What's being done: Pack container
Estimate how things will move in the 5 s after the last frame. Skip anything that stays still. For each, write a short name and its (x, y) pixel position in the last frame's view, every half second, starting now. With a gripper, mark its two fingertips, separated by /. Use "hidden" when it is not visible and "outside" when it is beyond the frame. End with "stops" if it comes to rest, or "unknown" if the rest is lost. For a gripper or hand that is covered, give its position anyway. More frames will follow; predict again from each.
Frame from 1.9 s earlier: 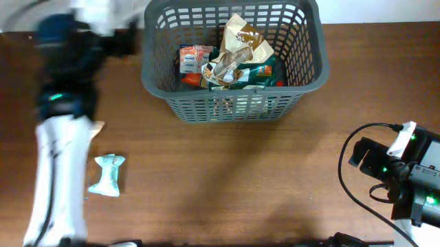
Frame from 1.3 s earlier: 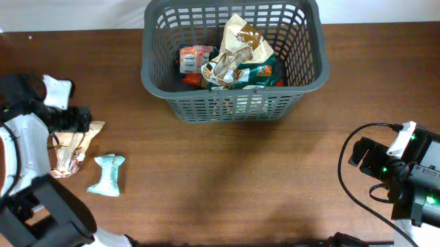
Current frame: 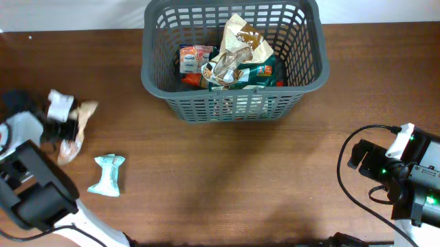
beige and brown pouch: (76, 132) hidden (250, 24) (220, 65) (190, 69) stops
robot's left gripper: (75, 130)/(75, 130) outside (236, 34)/(236, 34) (207, 45)/(215, 61) outside (54, 88)/(82, 85) (54, 126)/(87, 123) (87, 166)/(122, 164) (101, 148)/(129, 148) (102, 160)/(129, 162) (97, 165)/(123, 165)
robot's right gripper: (356, 148)/(393, 163) (354, 149)/(391, 164) (354, 149)/(390, 163) (353, 149)/(389, 164) (352, 149)/(388, 164) (352, 148)/(388, 162) (352, 143)/(387, 157) stops

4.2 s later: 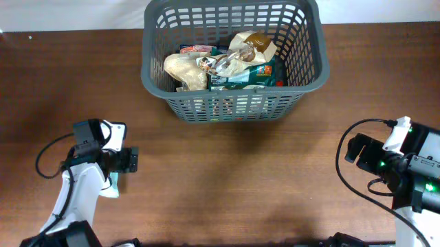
small light teal packet: (107, 177) (108, 179) (110, 181) (112, 182) (115, 183) (115, 181) (107, 166) (89, 52) (157, 18) (212, 60) (198, 83)
robot's left gripper: (108, 156)/(134, 157) (96, 161)/(124, 164) (97, 167)/(123, 166) (87, 175)/(114, 171) (99, 177)/(119, 170) (112, 171)/(114, 170) (103, 151)/(104, 151) (30, 2)/(32, 2) outside (210, 41)/(224, 50) (173, 31)/(201, 46)
robot's right gripper: (351, 142)/(387, 157) (352, 143)/(388, 156) (352, 143)/(388, 156) (352, 143)/(388, 156) (352, 143)/(388, 156) (351, 144)/(387, 158) (351, 145)/(387, 158) (350, 146)/(386, 160) (348, 148)/(383, 162) (347, 150)/(382, 164) (350, 147)/(386, 160)

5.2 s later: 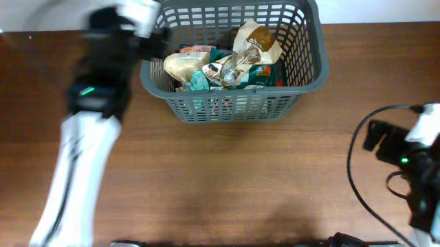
robot's left gripper: (120, 5)/(162, 20) outside/(28, 57) outside outside/(43, 148) (55, 199)/(98, 176) (73, 180)/(113, 164) (76, 176)/(116, 161) stops
robot's right gripper: (372, 123)/(414, 136) (401, 141)/outside (381, 231)/outside outside outside outside (334, 214)/(380, 206) (331, 213)/(377, 203) (373, 179)/(437, 177) (355, 142)/(411, 141) (329, 139)/(372, 138)

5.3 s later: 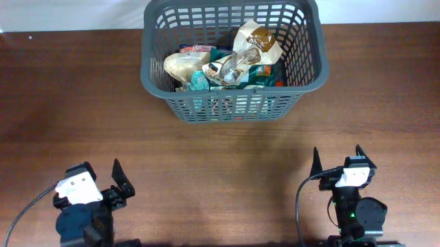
robot's left gripper: (75, 176)/(116, 162) (75, 176)/(116, 162) (76, 177)/(116, 162) (61, 136)/(110, 129) (74, 143)/(121, 139) (92, 146)/(133, 142) (108, 155)/(144, 151) stops

